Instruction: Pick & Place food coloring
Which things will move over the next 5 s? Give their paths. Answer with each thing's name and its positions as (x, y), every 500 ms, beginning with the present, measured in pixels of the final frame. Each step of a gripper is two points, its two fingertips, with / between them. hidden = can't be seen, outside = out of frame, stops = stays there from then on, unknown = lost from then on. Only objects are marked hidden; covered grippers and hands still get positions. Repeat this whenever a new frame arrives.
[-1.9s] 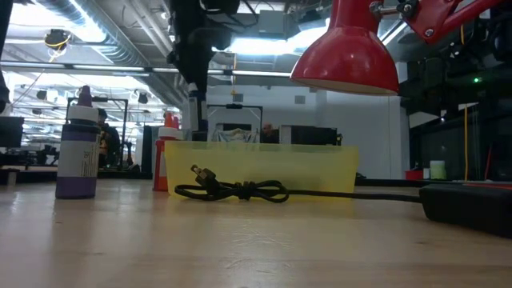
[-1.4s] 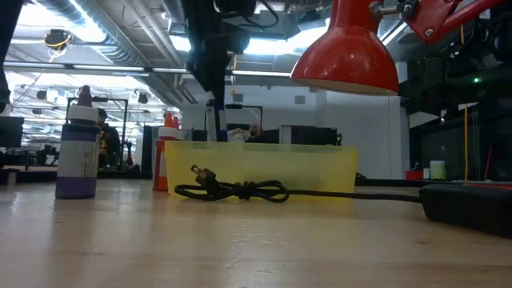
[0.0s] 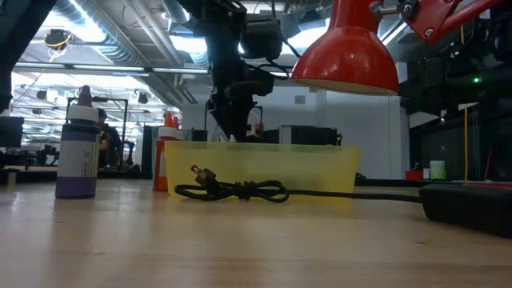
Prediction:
pink food coloring bottle: (174, 152) (174, 152) (174, 152) (174, 152) (174, 152) (174, 152) (174, 152) (172, 152) (171, 147) (175, 120) (193, 106)
robot's left gripper: (236, 145)/(242, 146) (235, 122)/(244, 119) (199, 86)/(217, 85) (164, 80)/(188, 82) (161, 103)/(189, 106) (163, 122)/(192, 127) (159, 133)/(187, 139) (164, 135)/(182, 138) (166, 131)/(177, 134) (168, 103)/(179, 105) (186, 87)/(197, 87)

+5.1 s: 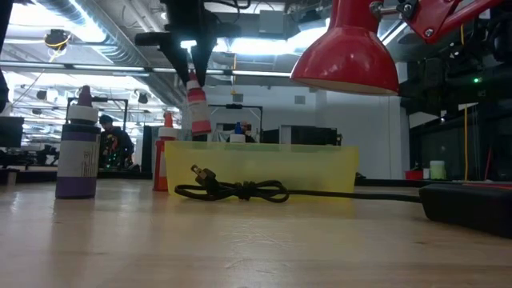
pink food coloring bottle: (198, 104) (211, 134) (211, 154) stops
orange-red food coloring bottle: (166, 154) (166, 154) (166, 154) (166, 154) (166, 154) (166, 154) (166, 154) (166, 154) (164, 151) (161, 130) (174, 85)
robot's left gripper: (191, 87)/(201, 87) (209, 117)/(220, 117) (207, 135)/(218, 138) (203, 115)/(220, 117) (188, 92)/(193, 98) (179, 109)/(167, 106) (174, 134)/(159, 134) (171, 142)/(157, 142) (170, 141)/(163, 142) (161, 117)/(156, 116) (172, 66)/(170, 61)

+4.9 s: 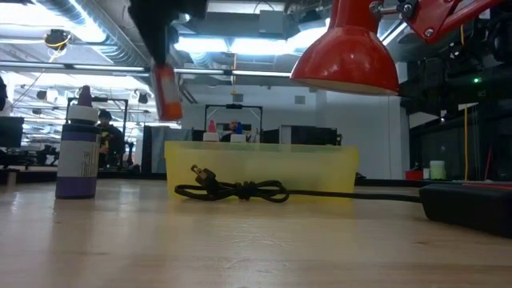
orange-red food coloring bottle: (166, 86) (206, 81) (219, 115) (233, 148) (234, 155) stops
robot's left gripper: (165, 74)/(163, 69) (204, 68)/(203, 63) (229, 106)/(227, 104) (237, 136)/(236, 137) (235, 137)/(234, 137) (235, 126)/(235, 127) (193, 64)/(205, 62) (134, 52)/(158, 49) (72, 89)/(105, 88) (68, 129)/(99, 133) (77, 129)/(99, 132)

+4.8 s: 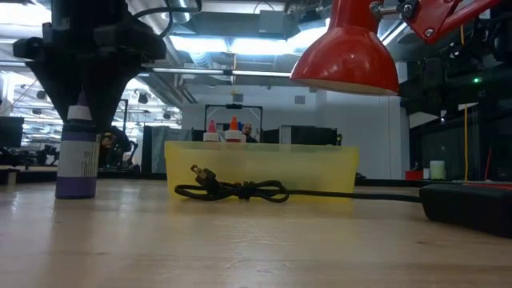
purple food coloring bottle: (80, 146) (81, 140) (95, 127) (162, 84) (198, 101) (203, 141) (205, 150) (205, 156) stops
robot's left gripper: (74, 129)/(103, 132) (81, 128)/(95, 129) (96, 108)/(109, 108) (159, 73)/(170, 69) (196, 89)/(205, 87) (203, 126)/(211, 127) (206, 140)/(214, 142) (206, 139)/(217, 142) (197, 118)/(212, 122) (155, 77)/(183, 73) (94, 56)/(137, 50)

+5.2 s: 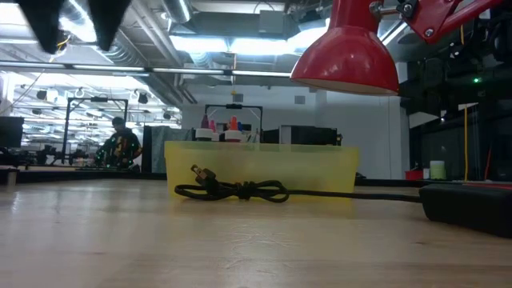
yellow food coloring bottle: hidden hidden hidden hidden hidden hidden (0, 120) (134, 82) (194, 83) (208, 122) (212, 146)
robot's left gripper: (50, 54)/(101, 50) outside outside outside outside outside outside (133, 65)/(144, 62) (193, 69)/(200, 65) (216, 104)/(222, 102) (213, 137)/(218, 137)

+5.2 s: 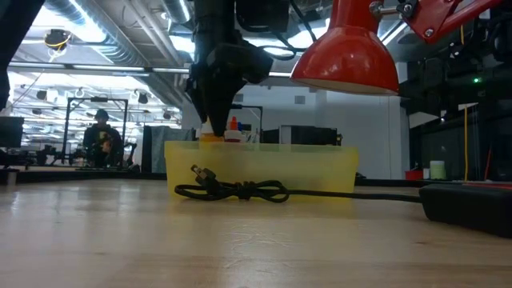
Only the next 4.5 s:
robot's left gripper: (212, 138)/(218, 137) (211, 138)/(220, 137) (212, 107)/(213, 98) (185, 52)/(177, 42) (147, 76)/(154, 75) (151, 88)/(160, 83) (146, 80)/(147, 72) (143, 87)/(142, 76) (142, 88)/(144, 82) (142, 87)/(145, 82)

